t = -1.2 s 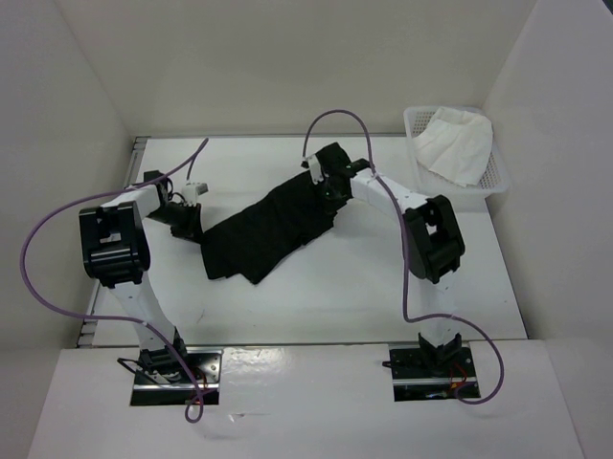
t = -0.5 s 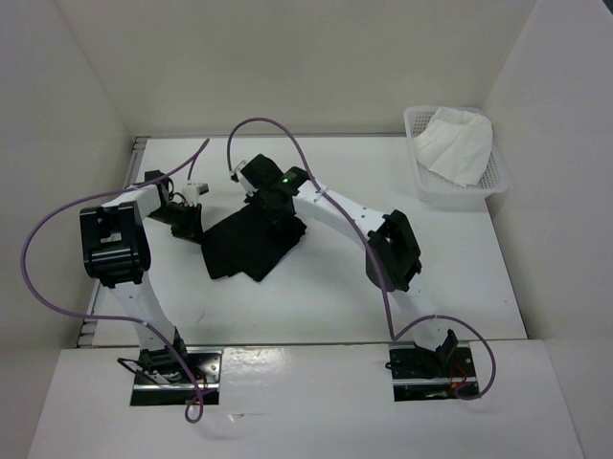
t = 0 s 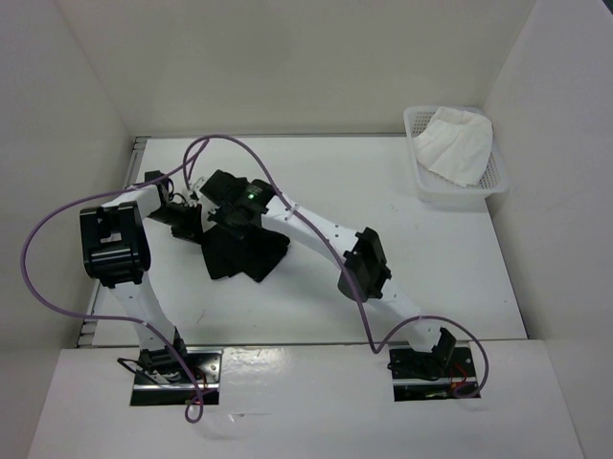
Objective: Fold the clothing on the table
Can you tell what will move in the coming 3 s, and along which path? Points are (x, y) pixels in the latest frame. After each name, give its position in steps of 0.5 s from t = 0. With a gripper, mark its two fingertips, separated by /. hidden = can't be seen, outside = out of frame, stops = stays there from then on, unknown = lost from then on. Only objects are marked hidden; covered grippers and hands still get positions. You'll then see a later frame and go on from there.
robot's left gripper: (206, 244)/(206, 244) (208, 245)/(208, 245) (209, 245)/(209, 245) (200, 245)/(203, 246) (104, 211)/(134, 209) (108, 215)/(147, 215) (127, 231)/(159, 228)
robot's right gripper: (238, 230)/(238, 230) (230, 258)/(230, 258) (222, 279)/(230, 259) (213, 279)/(224, 251) (310, 210)/(334, 182) (422, 200)/(460, 198) (435, 208)/(471, 210)

